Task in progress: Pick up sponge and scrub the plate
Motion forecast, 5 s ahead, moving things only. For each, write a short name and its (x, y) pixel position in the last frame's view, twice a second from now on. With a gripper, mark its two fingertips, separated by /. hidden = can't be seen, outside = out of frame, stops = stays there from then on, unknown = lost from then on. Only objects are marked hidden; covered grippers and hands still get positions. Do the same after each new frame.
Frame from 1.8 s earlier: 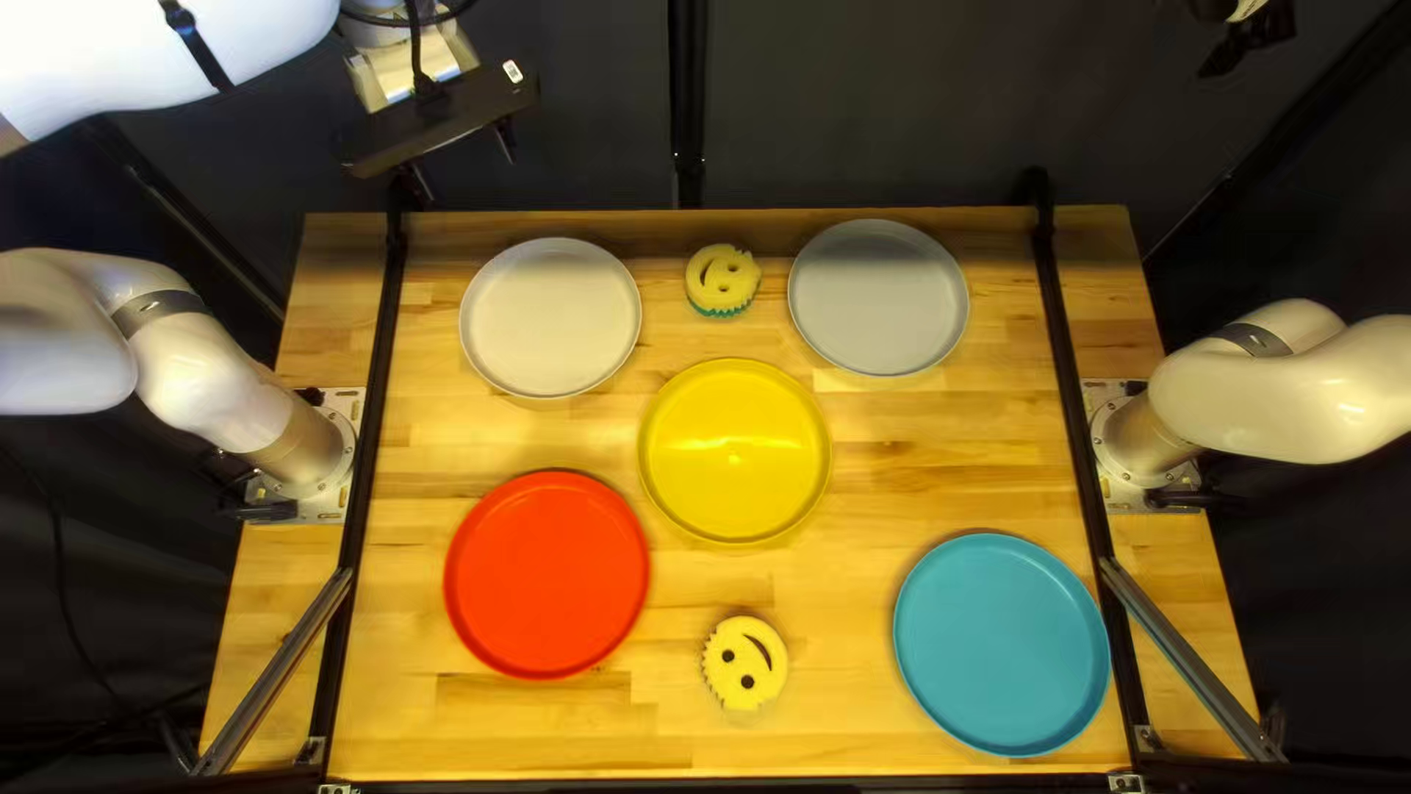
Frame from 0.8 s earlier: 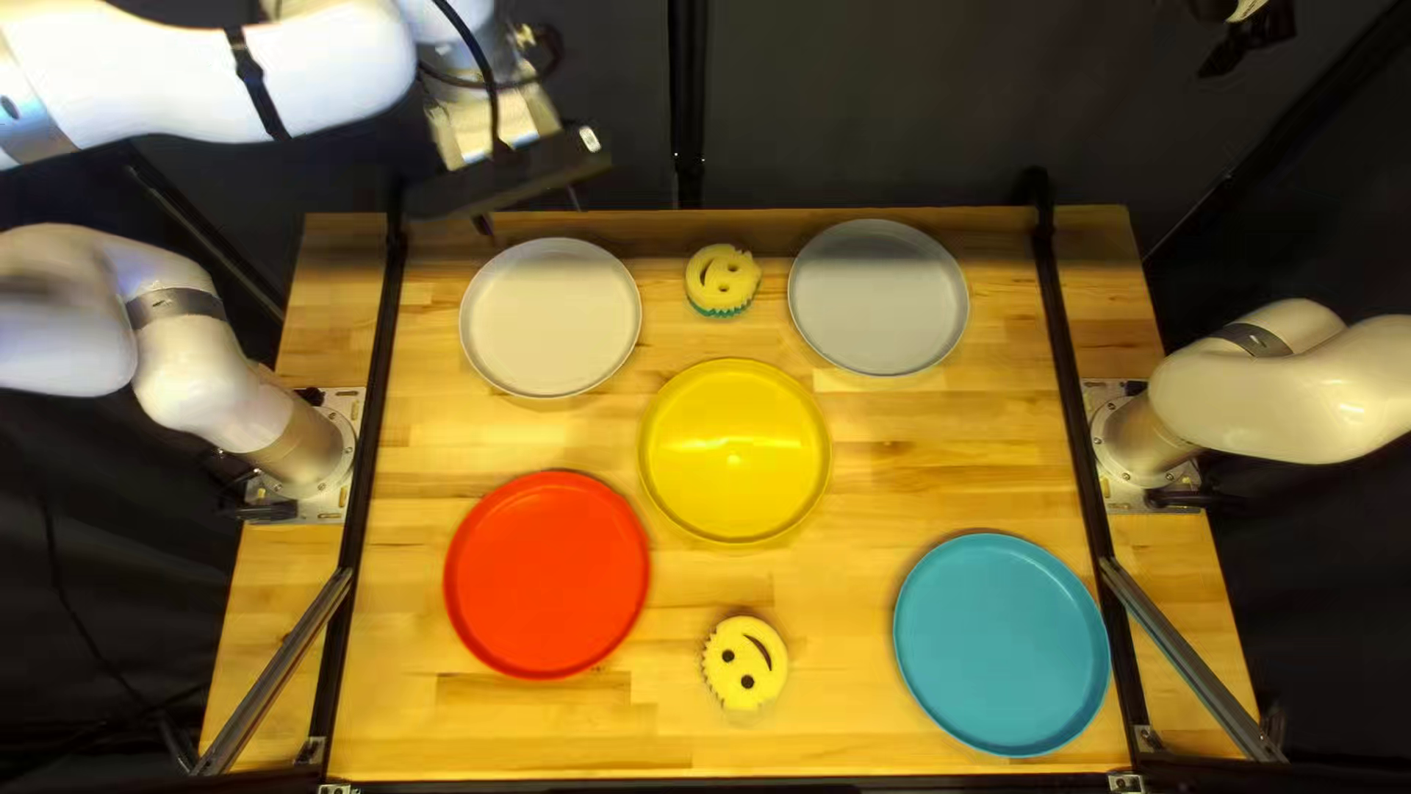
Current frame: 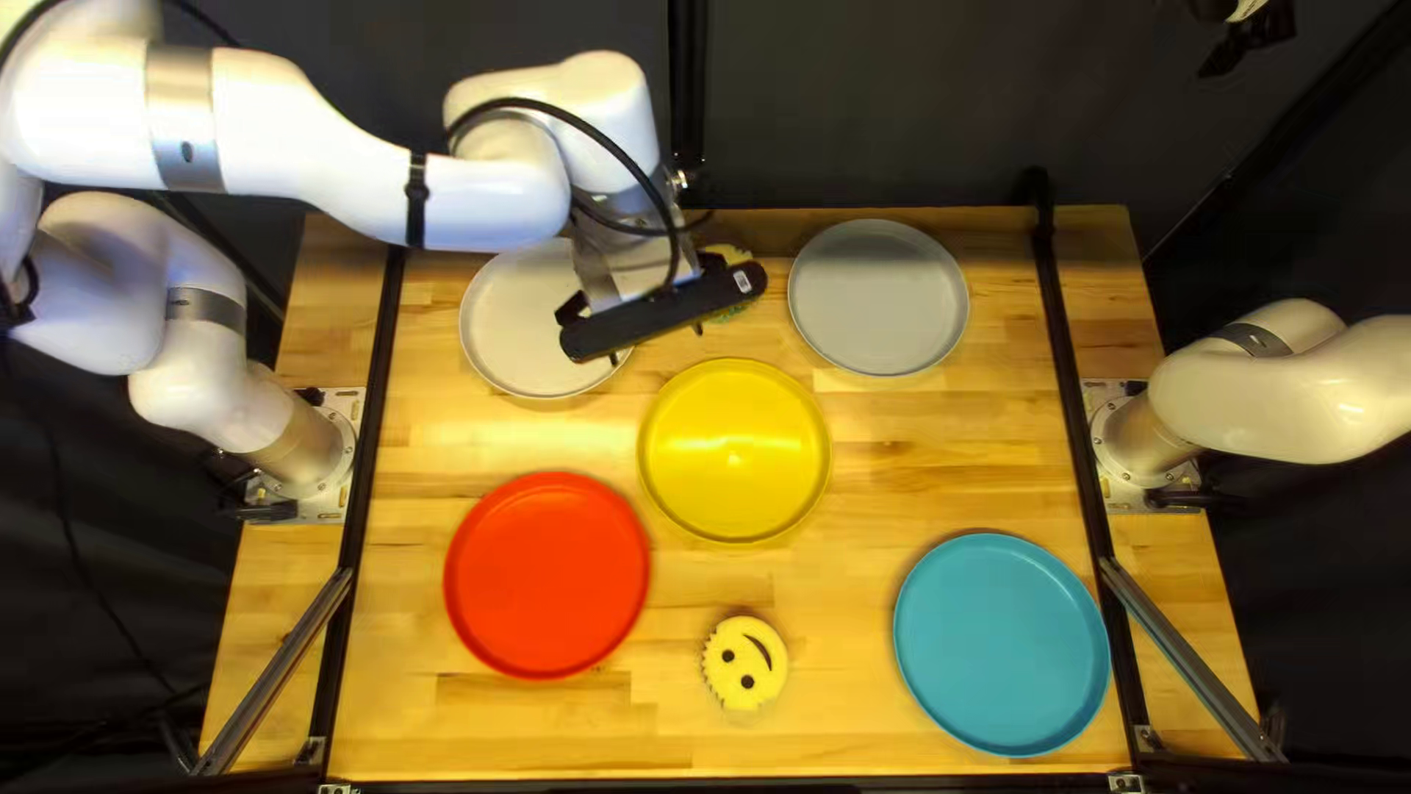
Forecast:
yellow and blue smiley sponge: (745, 662) (745, 662) (745, 662) (745, 662) (745, 662) (745, 662) (745, 662) (745, 662) (748, 660) (751, 653) (745, 602)
left gripper: (615, 364)/(701, 333) (652, 419)/(738, 384) (686, 470)/(772, 430) (673, 542)/(759, 504) (674, 592)/(758, 555) (684, 626)/(766, 590) (694, 660)/(774, 625) (701, 673)/(779, 641) (714, 670)/(773, 649) (720, 662)/(771, 644) (715, 610)/(766, 593)

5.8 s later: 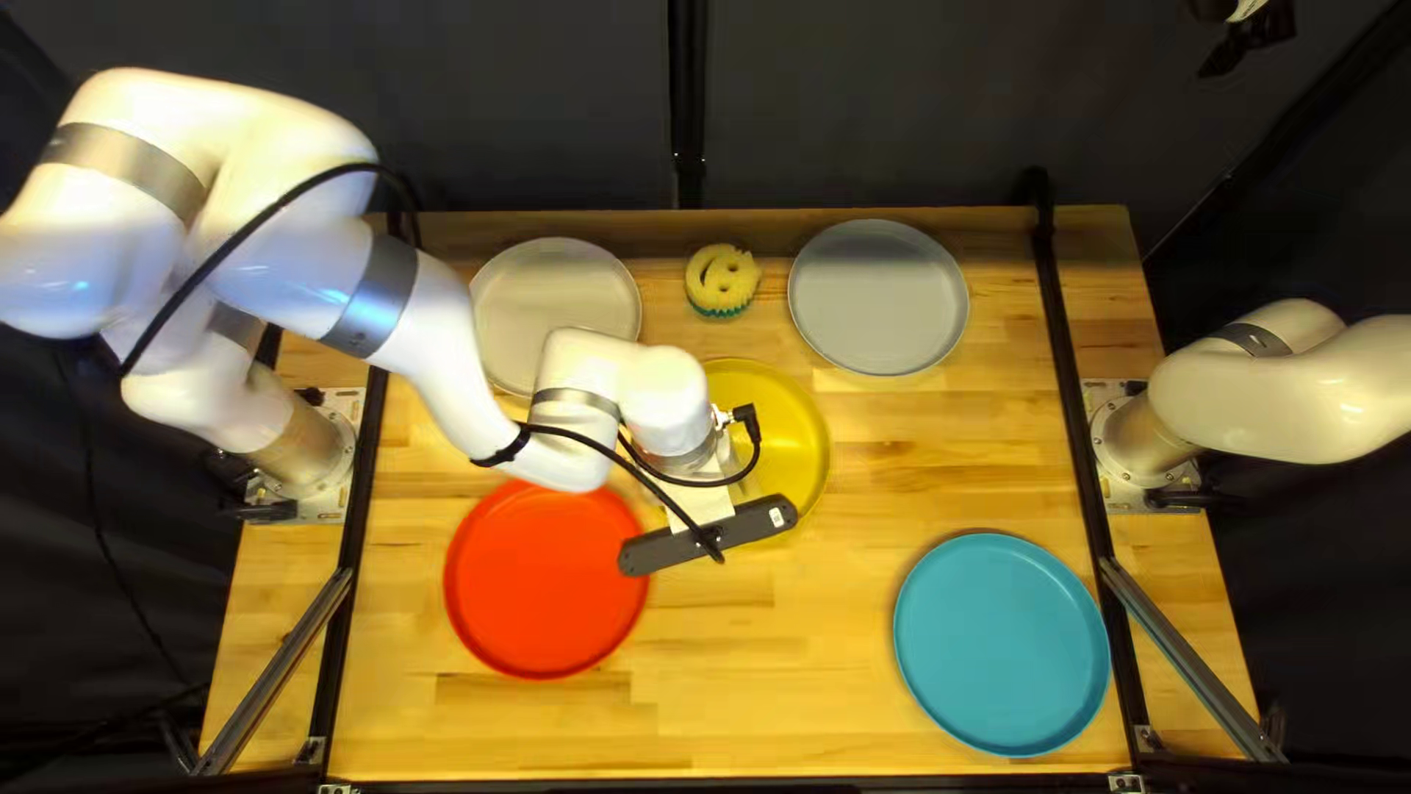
yellow and blue smiley sponge: (730, 494) (726, 486) (719, 474) (720, 488) (728, 496) (741, 495) (753, 473) (762, 460) (768, 454) (762, 455) (756, 456)
left gripper: (703, 498)/(754, 485) (701, 488)/(752, 477) (694, 474)/(745, 463) (695, 485)/(746, 475) (702, 494)/(753, 485) (715, 495)/(765, 486) (727, 471)/(778, 460) (736, 460)/(787, 449) (742, 457)/(792, 445) (736, 458)/(784, 440) (729, 459)/(776, 436)

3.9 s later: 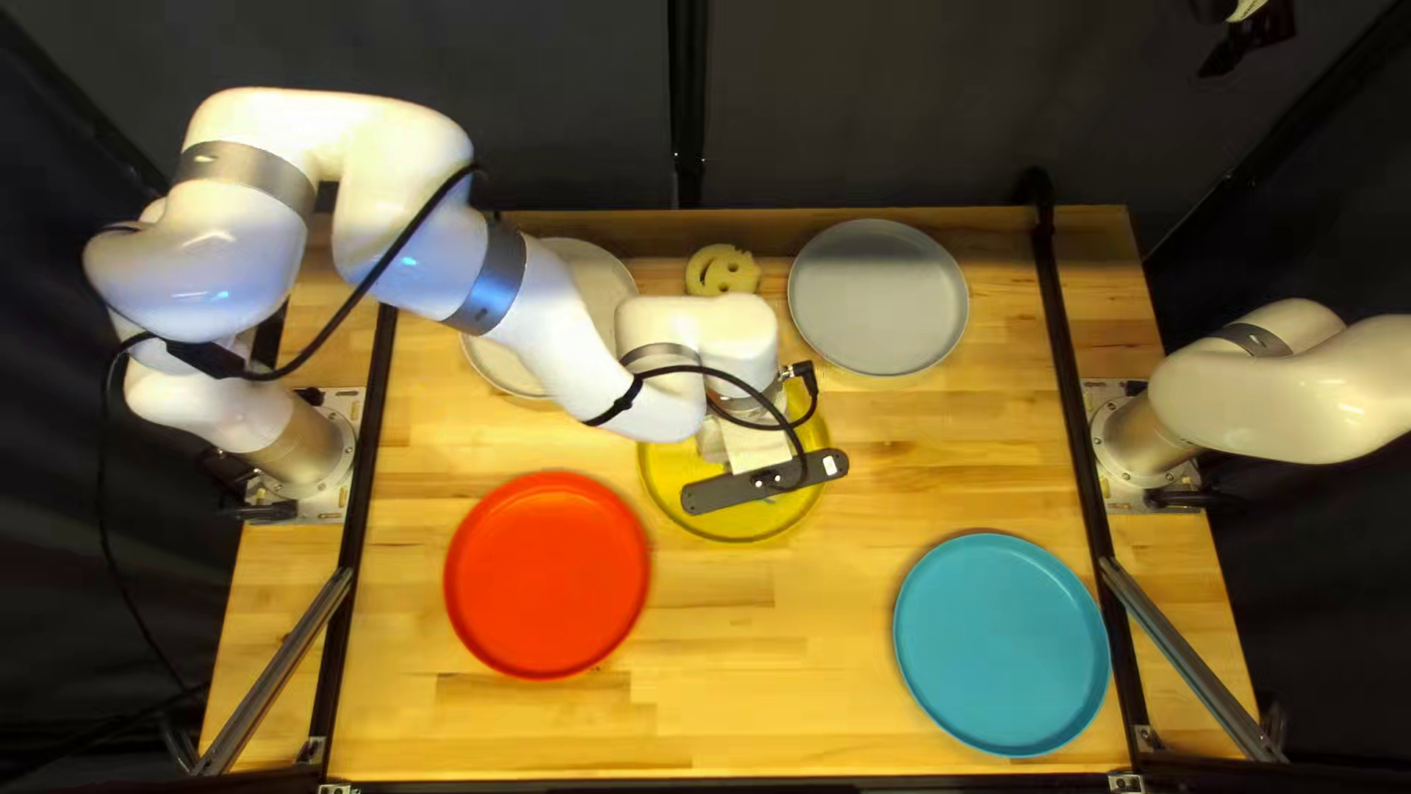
yellow and blue smiley sponge: (769, 454) (763, 455) (757, 456) (775, 440) (743, 423) (707, 434) (731, 422) (723, 437) (714, 451) (712, 461) (728, 460)
left gripper: (743, 457)/(794, 446) (737, 457)/(785, 441) (730, 458)/(777, 436) (751, 443)/(797, 418) (721, 426)/(767, 401) (685, 436)/(731, 410) (709, 424)/(756, 398) (701, 437)/(748, 412) (692, 450)/(740, 426) (690, 459)/(739, 437) (706, 459)/(755, 438)

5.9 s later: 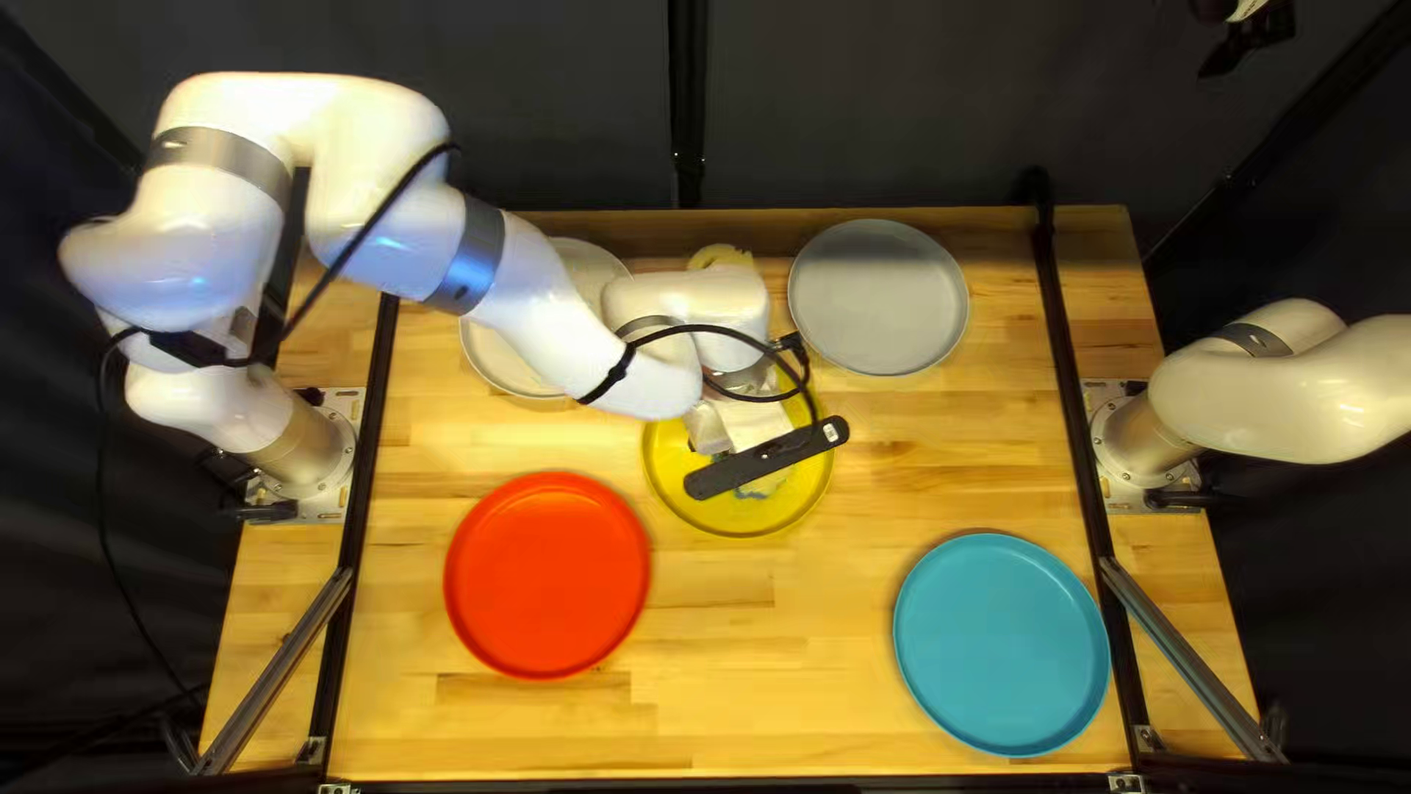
yellow and blue smiley sponge: (756, 459) (690, 501) (624, 543) (601, 559) (564, 585) (564, 577) (575, 558) (575, 545) (527, 555) (517, 547) (548, 536)
left gripper: (734, 459)/(783, 439) (663, 498)/(713, 485) (591, 536)/(644, 531) (566, 559)/(619, 554) (529, 587)/(582, 580) (529, 579)/(582, 572) (540, 560)/(593, 553) (539, 547)/(592, 540) (492, 560)/(545, 549) (485, 552)/(538, 540) (514, 540)/(567, 531)

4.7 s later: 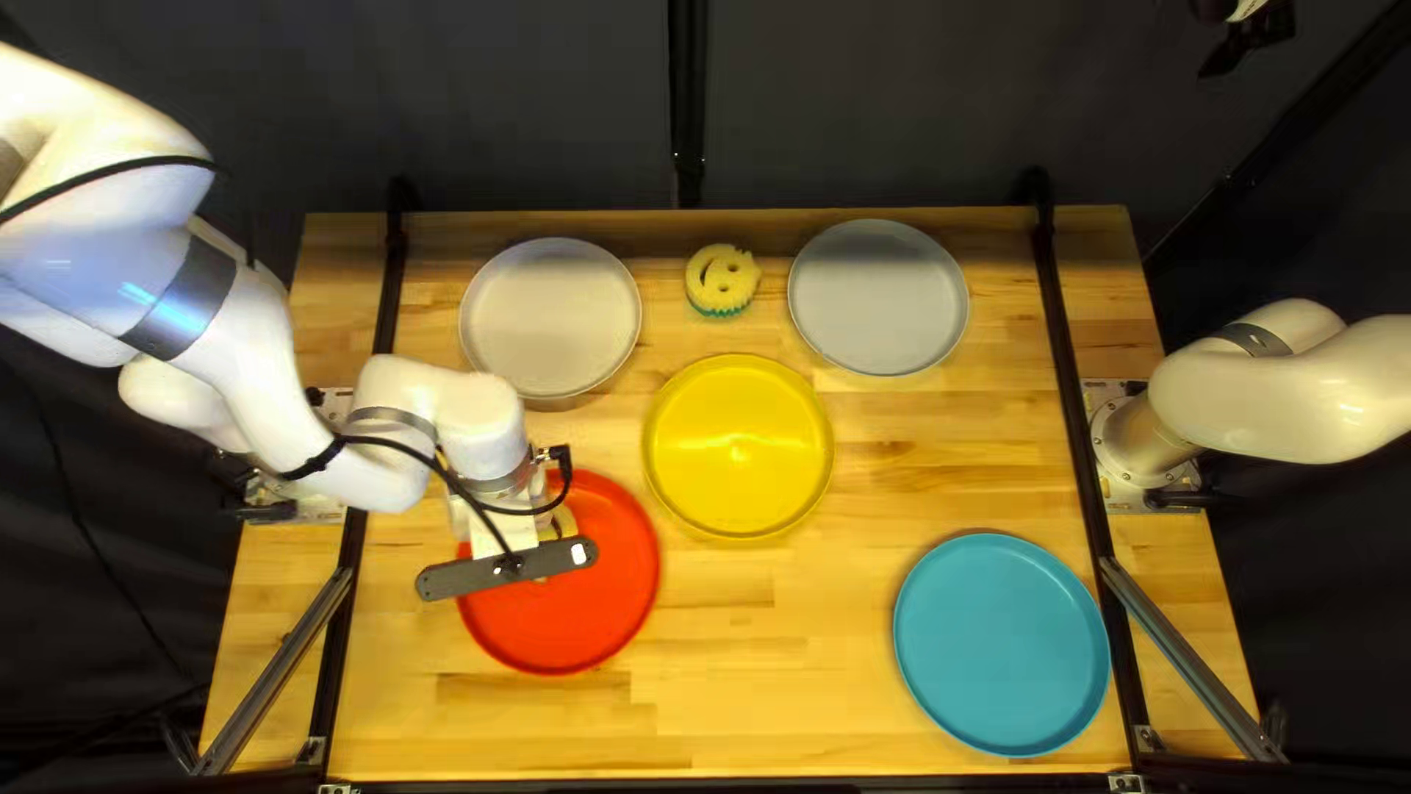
yellow and blue smiley sponge: (531, 536) (557, 536) (571, 595) (560, 590) (549, 584) (538, 578) (575, 566) (574, 525) (576, 474) (583, 465) (585, 423)
red plate: (558, 571) (558, 571) (558, 571) (557, 571) (556, 571) (556, 571) (556, 571) (556, 571) (557, 539) (555, 522) (553, 521)
left gripper: (500, 540)/(553, 529) (522, 540)/(575, 531) (536, 600)/(589, 591) (526, 594)/(579, 585) (515, 588)/(568, 578) (505, 582)/(558, 571) (540, 570)/(593, 561) (542, 524)/(595, 514) (544, 470)/(595, 455) (550, 462)/(600, 442) (553, 422)/(600, 397)

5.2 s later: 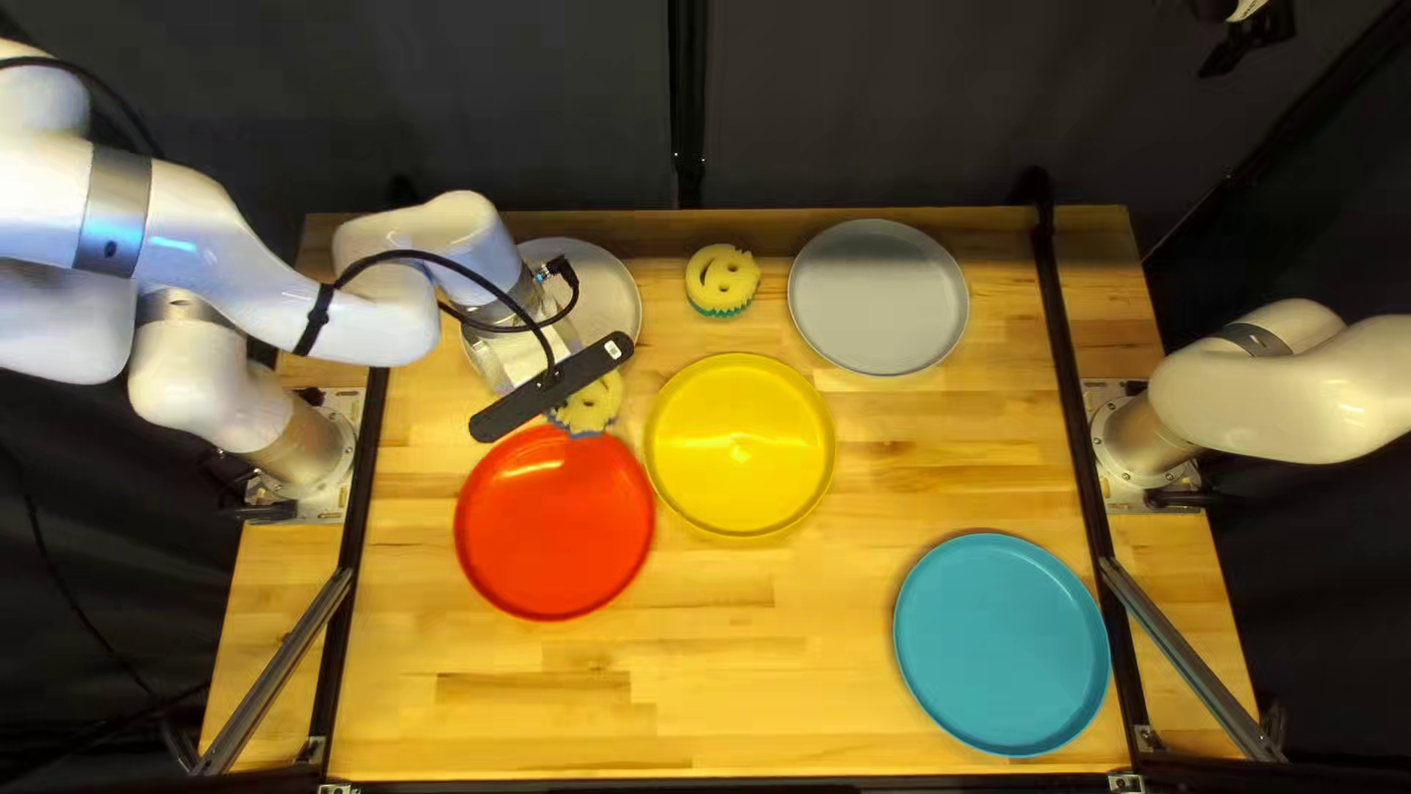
yellow and blue smiley sponge: (584, 399) (583, 376) (581, 353) (580, 330) (571, 336) (578, 319) (591, 296) (568, 325) (545, 333) (550, 304) (553, 287)
left gripper: (553, 399)/(600, 373) (553, 376)/(598, 348) (553, 353)/(597, 323) (553, 330)/(595, 299) (546, 334)/(588, 303) (555, 317)/(597, 286) (569, 293)/(611, 262) (545, 321)/(590, 292) (522, 329)/(564, 298) (531, 301)/(570, 270) (536, 284)/(573, 254)

